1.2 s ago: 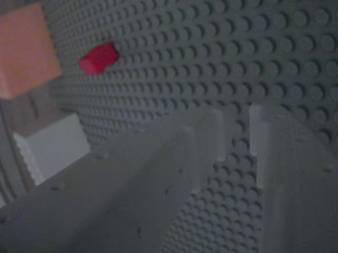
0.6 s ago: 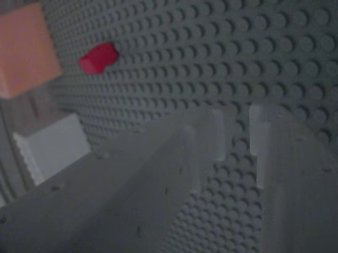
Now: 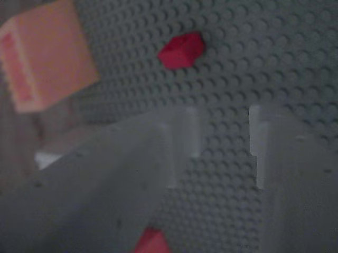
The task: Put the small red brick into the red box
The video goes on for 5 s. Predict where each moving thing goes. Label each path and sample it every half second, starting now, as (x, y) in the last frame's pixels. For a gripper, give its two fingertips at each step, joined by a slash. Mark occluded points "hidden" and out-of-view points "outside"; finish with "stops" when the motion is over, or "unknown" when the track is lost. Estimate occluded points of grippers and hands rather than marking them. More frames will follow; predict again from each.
small red brick: (182, 51) (212, 89) (219, 105) (203, 96) (207, 101) (211, 104) (210, 105) (209, 105) hidden hidden hidden
white gripper: (202, 121)/(253, 120) (172, 119)/(253, 120) (151, 117)/(253, 120) (152, 117)/(253, 120) (165, 118)/(253, 120) (175, 119)/(253, 120) (175, 119)/(253, 120) (174, 119)/(253, 120) (200, 121)/(252, 120) (227, 122)/(253, 120) (230, 122)/(253, 120)

